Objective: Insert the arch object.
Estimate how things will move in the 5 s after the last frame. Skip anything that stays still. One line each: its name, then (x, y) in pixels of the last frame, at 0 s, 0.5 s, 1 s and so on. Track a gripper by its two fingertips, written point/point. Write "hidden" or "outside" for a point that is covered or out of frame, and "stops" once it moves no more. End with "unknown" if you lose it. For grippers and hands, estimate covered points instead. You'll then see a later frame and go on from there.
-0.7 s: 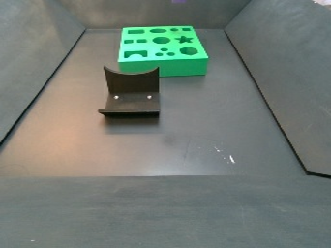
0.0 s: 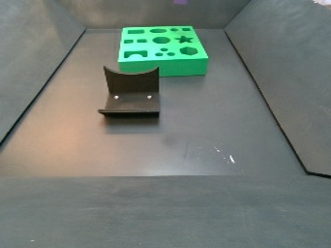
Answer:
purple arch peg: (180, 2) (175, 4) (169, 5) (158, 9) (148, 13) (134, 19) (136, 22) (136, 26) (133, 27) (136, 28) (140, 28)
robot gripper: outside outside outside outside outside outside outside (123, 2)/(145, 0) (118, 6)/(141, 2) (123, 11)/(144, 7) (127, 16)/(147, 11)

